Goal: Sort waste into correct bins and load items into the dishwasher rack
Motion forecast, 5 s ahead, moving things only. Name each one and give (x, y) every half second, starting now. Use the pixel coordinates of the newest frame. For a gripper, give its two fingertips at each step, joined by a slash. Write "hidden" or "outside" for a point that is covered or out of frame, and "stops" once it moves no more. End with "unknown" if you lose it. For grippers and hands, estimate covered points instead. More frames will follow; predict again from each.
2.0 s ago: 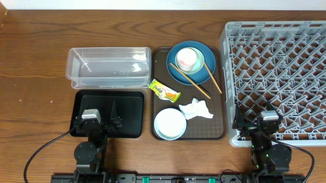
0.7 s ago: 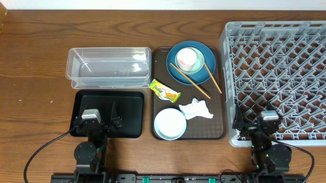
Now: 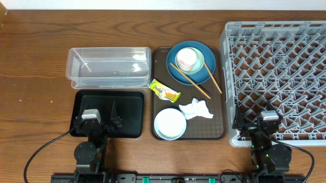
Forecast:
left gripper: (83, 103)/(114, 102) (83, 103)/(114, 102) (83, 103)/(114, 102) (85, 102)/(117, 102) (85, 106)/(124, 111) (115, 102)/(137, 108) (147, 97)/(152, 105) (164, 99)/(175, 113) (181, 101)/(198, 121) (181, 102)/(197, 123) (181, 104)/(196, 125)

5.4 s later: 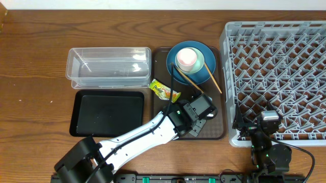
light blue bowl: (170, 124) (170, 124) (170, 124) (170, 124) (170, 124) (169, 123) (150, 116) (127, 109) (118, 106) stops
white rice: hidden hidden hidden hidden (170, 123) (169, 122) (150, 117) (126, 110) (117, 108) stops
left gripper: (181, 106)/(196, 127) (179, 107)/(192, 128) (177, 109)/(190, 128) (179, 112)/(188, 125) (181, 116)/(186, 120) (180, 116)/(185, 120) (161, 110)/(166, 113) (138, 103)/(143, 106) (126, 100)/(131, 101) (125, 99)/(129, 100) (123, 101)/(128, 102)

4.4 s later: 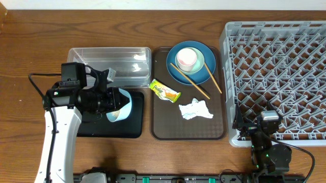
white rice: (117, 107) (117, 109) (117, 111) (118, 112) (118, 113) (112, 115) (110, 119) stops
left gripper: (125, 99)/(129, 100) (124, 101)/(128, 102) (122, 103)/(126, 103) (121, 104)/(125, 104) (122, 104)/(126, 103) (115, 102)/(119, 100) (114, 100)/(118, 98) (114, 99)/(117, 97) (113, 98)/(117, 95) stops

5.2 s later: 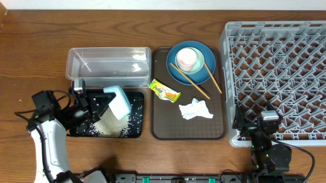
light blue bowl: (118, 103) (117, 101) (120, 103) (126, 107) (144, 115) (155, 119) (165, 123) (167, 119) (168, 121) (166, 123) (165, 124)
left gripper: (113, 97)/(116, 94) (112, 95)/(116, 93) (115, 97)/(118, 94) (122, 100)/(126, 98) (144, 109)/(149, 108) (160, 115)/(165, 116) (174, 123)/(178, 125) (176, 121)/(181, 125) (177, 122)/(181, 125) (178, 112)/(188, 120) (182, 104)/(196, 116)

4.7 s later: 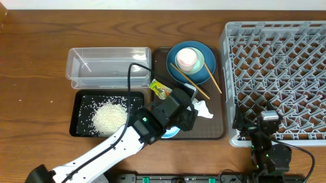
crumpled white napkin: (196, 109) (196, 109) (196, 109) (197, 110) (199, 110) (200, 109) (197, 97) (179, 78) (153, 65) (132, 56) (132, 63)
left gripper: (178, 107)/(192, 118) (184, 102)/(199, 114) (188, 102)/(203, 114) (192, 104)/(202, 113) (195, 106)/(201, 111) (197, 106)/(201, 109) (191, 95)/(195, 98) (172, 78)/(176, 81) (148, 64)/(152, 66) (129, 56)/(134, 57) (126, 62)/(136, 63)

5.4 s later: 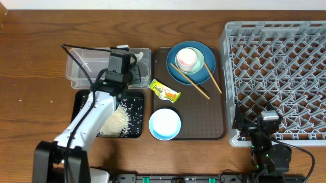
left gripper: (121, 62)/(139, 64) (122, 65)/(141, 69) (136, 75)/(154, 82) (158, 85)/(175, 94) (162, 88)/(178, 98) (164, 89)/(178, 99) (166, 90)/(175, 97) (168, 90)/(174, 94) (167, 85)/(177, 91) (155, 87)/(170, 93) (155, 88)/(171, 95)

